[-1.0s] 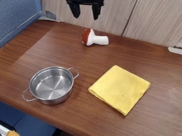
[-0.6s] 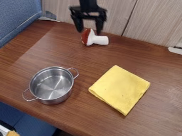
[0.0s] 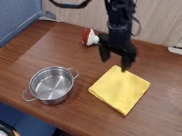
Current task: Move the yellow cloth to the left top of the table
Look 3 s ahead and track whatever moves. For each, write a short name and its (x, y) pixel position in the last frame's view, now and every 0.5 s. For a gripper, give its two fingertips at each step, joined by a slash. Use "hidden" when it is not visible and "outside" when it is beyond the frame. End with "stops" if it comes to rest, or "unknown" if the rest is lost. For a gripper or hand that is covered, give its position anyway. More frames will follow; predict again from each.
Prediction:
yellow cloth: (119, 89) (120, 89) (120, 89) (112, 72) (94, 55) (82, 49) (69, 44)
red and white toy mushroom: (94, 38) (94, 38) (94, 38) (94, 38) (91, 34) (79, 30) (68, 25)
black robot gripper: (104, 62)/(123, 71) (106, 79)/(124, 93) (109, 85)/(125, 99) (102, 71)/(117, 81) (85, 55)/(102, 62) (73, 51)/(90, 56) (61, 47)/(78, 49)

